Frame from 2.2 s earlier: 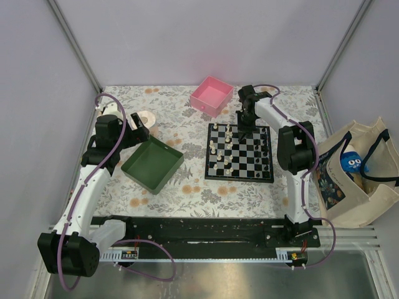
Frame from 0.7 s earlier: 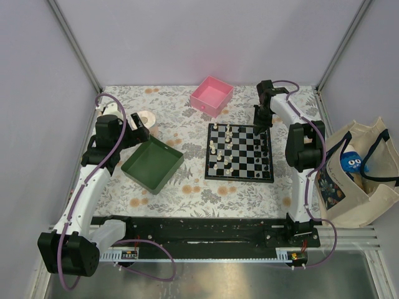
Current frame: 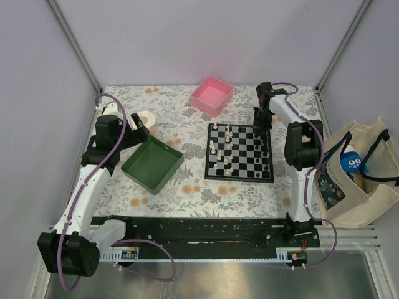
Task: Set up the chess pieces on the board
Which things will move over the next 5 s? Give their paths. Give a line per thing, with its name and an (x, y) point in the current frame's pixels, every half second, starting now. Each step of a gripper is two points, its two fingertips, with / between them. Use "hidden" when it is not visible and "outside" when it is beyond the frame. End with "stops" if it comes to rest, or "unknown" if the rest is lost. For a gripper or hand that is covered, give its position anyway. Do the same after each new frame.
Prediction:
black pawn: (241, 129) (241, 129) (241, 129) (241, 129) (241, 129) (242, 129) (248, 128) (256, 128) stops
robot's right gripper: (257, 135)/(258, 135) (254, 129)/(258, 130) (244, 122)/(249, 123) (238, 126)/(243, 127) (238, 127)/(242, 128) (240, 129)/(240, 129) (249, 130)/(250, 130) (256, 129)/(257, 129) (256, 129)/(257, 130) (253, 125)/(258, 126) (235, 122)/(240, 123)

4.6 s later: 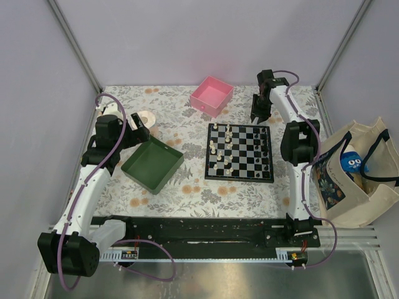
white bishop: (228, 140) (228, 140) (228, 140) (228, 140) (228, 140) (228, 140) (228, 140) (228, 140) (228, 140) (221, 134) (217, 134)
robot's right gripper: (252, 122)/(257, 123) (228, 123)/(233, 124) (217, 126)/(222, 126) (225, 133)/(232, 133) (223, 130)/(230, 130) (224, 132)/(230, 132) (225, 133)/(231, 133) (226, 135)/(231, 135) (228, 137)/(229, 137) (222, 132)/(223, 132) (218, 134)/(219, 134)

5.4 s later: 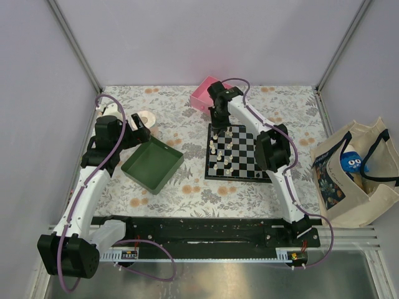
robot's left gripper: (129, 137)/(149, 131) (129, 137)/(149, 131) (148, 138)/(167, 134) (184, 136)/(201, 136) (202, 141)/(216, 142) (205, 141)/(215, 141) (209, 140)/(214, 140) (209, 142)/(213, 142) (212, 142)/(215, 142) (211, 142)/(218, 142) (204, 141)/(215, 142)
robot's right gripper: (215, 134)/(216, 134) (214, 136)/(217, 136) (215, 130)/(220, 130) (242, 126)/(247, 127) (248, 126)/(253, 127) (247, 127)/(252, 129) (246, 129)/(251, 130) (245, 129)/(251, 130) (245, 129)/(251, 130) (244, 129)/(249, 130) (242, 131)/(247, 132)

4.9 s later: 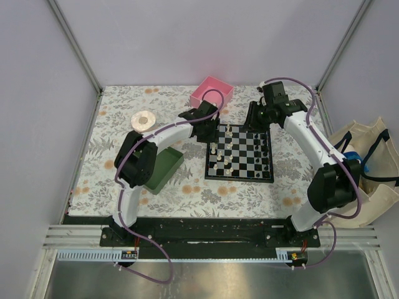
robot's left gripper: (209, 142)/(218, 142) (185, 132)/(202, 131) (153, 131)/(174, 128) (153, 138)/(173, 134) (153, 138)/(173, 134) (154, 138)/(174, 135) stops
robot's right gripper: (243, 130)/(248, 131) (226, 146)/(232, 147) (218, 152)/(223, 152) (216, 155)/(222, 154) (219, 157)/(221, 157) (217, 155)/(217, 155) (214, 155)/(215, 155) (214, 156)/(215, 156) (213, 157)/(214, 157) (212, 157)/(216, 157) (214, 158)/(220, 157)

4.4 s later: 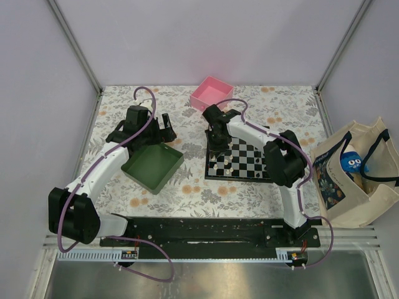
robot's right gripper: (212, 157)/(216, 157) (212, 156)/(219, 156) (213, 162)/(219, 162) (213, 165)/(218, 164) (214, 166)/(216, 166) (212, 170)/(213, 170) (210, 170)/(216, 168) (219, 157)/(225, 157) (224, 159)/(230, 157) (225, 160)/(229, 159) (225, 160)/(225, 160)

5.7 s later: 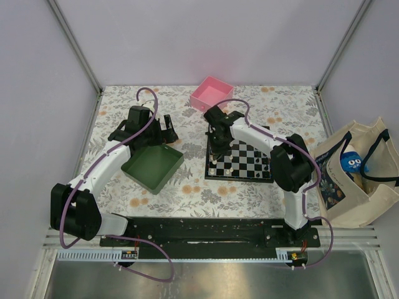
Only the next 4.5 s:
robot's left gripper: (158, 140)/(177, 137) (158, 140)/(177, 137) (158, 140)/(177, 137) (158, 140)/(177, 137) (156, 139)/(176, 136) (149, 139)/(169, 136) stops
robot's right gripper: (215, 159)/(215, 159) (213, 161)/(214, 161) (212, 162)/(215, 161) (211, 160)/(217, 159) (223, 144)/(230, 144) (228, 134)/(235, 134) (226, 126)/(232, 127) (227, 130)/(232, 130) (227, 130)/(230, 131) (227, 132)/(229, 132)

